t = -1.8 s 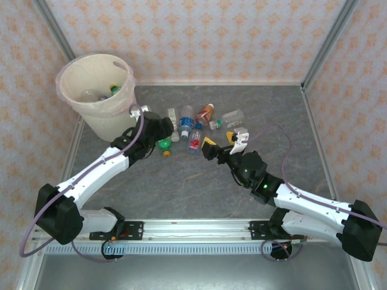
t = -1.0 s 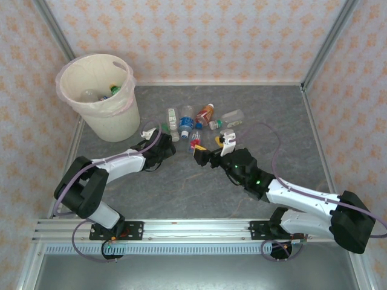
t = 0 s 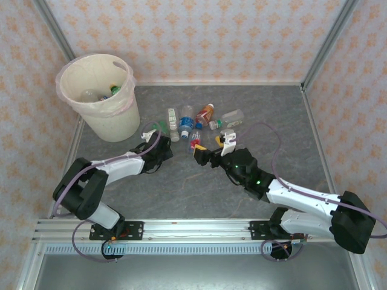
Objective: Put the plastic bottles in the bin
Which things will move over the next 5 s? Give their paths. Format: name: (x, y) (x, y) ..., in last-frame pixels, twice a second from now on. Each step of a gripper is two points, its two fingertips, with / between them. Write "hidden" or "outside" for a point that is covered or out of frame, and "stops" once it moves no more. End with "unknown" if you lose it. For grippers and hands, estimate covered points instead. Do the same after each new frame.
green plastic bottle: (161, 136) (155, 112) (134, 79) (103, 57) (96, 60) (108, 92) stops
robot's left gripper: (162, 151)/(167, 149) (157, 130)/(162, 129) (141, 101)/(146, 99) (111, 81)/(117, 78) (101, 76)/(106, 73) (92, 81)/(109, 70) (90, 82)/(108, 69) (121, 92)/(143, 81) (154, 112)/(175, 106) (163, 119)/(182, 115) (160, 120)/(176, 117)

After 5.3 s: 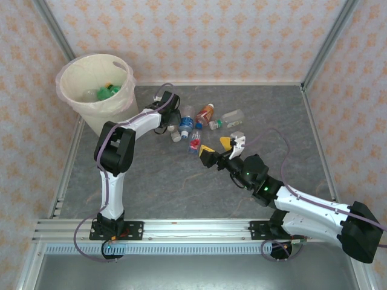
clear bottle with white label: (172, 125) (169, 125) (165, 124) (159, 101) (121, 74) (86, 74) (84, 83) (82, 92) (82, 95) stops
robot's left gripper: (159, 122)/(175, 118) (160, 124)/(173, 121) (159, 121)/(169, 119) (151, 93)/(163, 89) (105, 66)/(118, 59) (71, 72)/(82, 63) (68, 82)/(86, 65) (93, 79)/(114, 65) (140, 89)/(162, 81) (170, 116)/(191, 115) (183, 134)/(201, 135)
robot's right gripper: (202, 146)/(220, 139) (202, 146)/(220, 139) (202, 146)/(220, 139) (201, 147)/(219, 139) (202, 152)/(217, 142) (203, 156)/(216, 144) (202, 157)/(216, 144) (202, 156)/(216, 144) (204, 155)/(218, 143) (207, 151)/(222, 141) (210, 152)/(226, 143)

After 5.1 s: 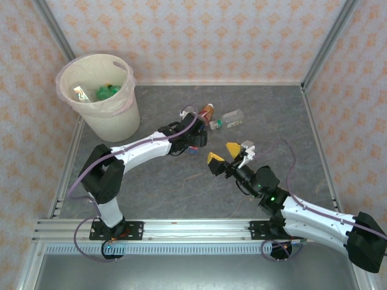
blue-label bottle with white cap: hidden (187, 122) (187, 122) (187, 122) (182, 121) (179, 121) stops
red-label bottle with blue cap: (195, 139) (195, 139) (195, 139) (197, 140) (196, 132) (181, 106) (132, 71) (85, 62) (97, 88) hidden hidden
robot's left gripper: (184, 135)/(202, 136) (185, 134)/(203, 136) (186, 139)/(203, 141) (186, 144)/(200, 147) (188, 143)/(199, 145) (178, 118)/(190, 119) (130, 78)/(144, 75) (80, 75)/(93, 68) (78, 84)/(97, 68) (99, 82)/(121, 69) (141, 90)/(165, 85)

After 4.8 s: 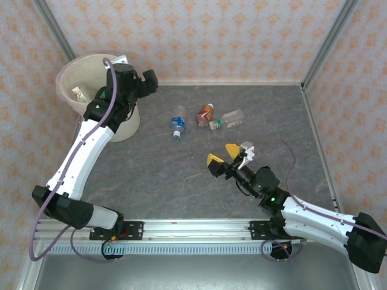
blue-label bottle with white cap: (178, 121) (178, 121) (178, 121) (178, 121) (178, 121) (173, 117) (160, 106) (147, 94) (121, 83) (95, 75) hidden
robot's left gripper: (124, 83)/(148, 75) (161, 107)/(183, 105) (173, 117)/(191, 117) (169, 115)/(185, 115) (170, 120)/(185, 121) (171, 119)/(182, 120) (168, 113)/(180, 113) (152, 91)/(166, 89) (112, 75)/(126, 70) (77, 70)/(88, 61) (72, 75)/(90, 57)
robot's right gripper: (210, 154)/(226, 145) (210, 154)/(226, 145) (211, 154)/(226, 145) (211, 154)/(226, 145) (211, 154)/(226, 145) (211, 154)/(226, 145) (211, 155)/(226, 146) (210, 160)/(223, 147) (194, 155)/(206, 141) (188, 156)/(199, 141) (189, 155)/(200, 140)

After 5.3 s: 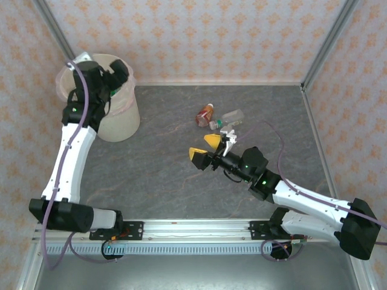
orange and red tea bottle: (205, 115) (205, 115) (205, 115) (205, 115) (205, 115) (203, 114) (202, 113) (201, 115) (195, 123) (189, 128) (185, 131)
robot's left gripper: (97, 79)/(117, 65) (151, 116)/(173, 113) (155, 127)/(177, 124) (152, 129)/(173, 126) (150, 131)/(172, 128) (150, 131)/(171, 128) (150, 131)/(171, 128) (148, 131)/(169, 127) (147, 126)/(163, 119) (166, 126)/(177, 121) (169, 121)/(179, 117)
robot's right gripper: (191, 148)/(205, 137) (201, 138)/(219, 135) (216, 120)/(235, 126) (204, 106)/(218, 113) (198, 109)/(211, 114) (197, 110)/(210, 115) (195, 112)/(209, 117) (198, 118)/(208, 120) (191, 128)/(203, 126) (184, 138)/(196, 132) (180, 143)/(191, 135)

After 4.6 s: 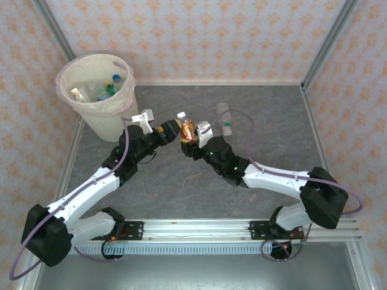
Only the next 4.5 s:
orange and red tea bottle: (187, 129) (184, 132) (183, 132) (183, 133) (181, 131) (177, 123) (151, 104) (115, 84) (92, 89) hidden
robot's left gripper: (168, 127)/(179, 122) (170, 121)/(180, 117) (174, 120)/(181, 117) (177, 119)/(181, 118) (172, 116)/(176, 115) (163, 108)/(167, 107) (138, 89)/(144, 87) (93, 67)/(99, 63) (62, 68)/(70, 60) (67, 70)/(86, 52)
robot's right gripper: (183, 139)/(195, 133) (180, 142)/(191, 135) (179, 144)/(191, 136) (179, 145)/(192, 137) (178, 144)/(198, 133) (184, 140)/(205, 131) (193, 135)/(213, 127) (194, 138)/(214, 129) (199, 140)/(217, 131) (201, 137)/(221, 130)

